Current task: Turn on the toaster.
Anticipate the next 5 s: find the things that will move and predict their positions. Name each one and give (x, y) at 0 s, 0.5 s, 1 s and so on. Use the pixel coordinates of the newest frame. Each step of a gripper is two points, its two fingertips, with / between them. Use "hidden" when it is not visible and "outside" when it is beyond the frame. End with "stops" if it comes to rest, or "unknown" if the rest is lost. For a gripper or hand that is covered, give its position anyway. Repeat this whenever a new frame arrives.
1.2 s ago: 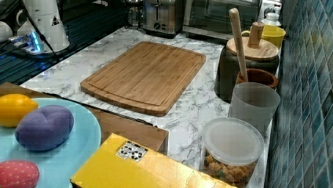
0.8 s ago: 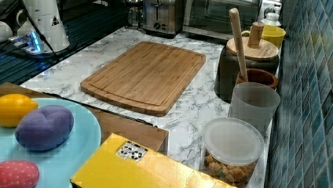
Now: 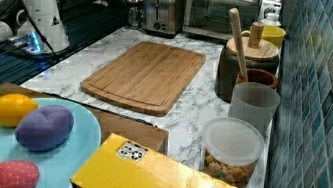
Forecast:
toaster lever: (157, 5) (157, 5) (157, 5) (157, 5) (157, 5) (157, 5) (157, 7) (157, 8) (157, 11) (157, 16) (157, 18)
robot gripper: outside outside outside outside outside outside outside outside (154, 9)/(158, 9) (154, 14)/(159, 15) (155, 16)/(159, 17)

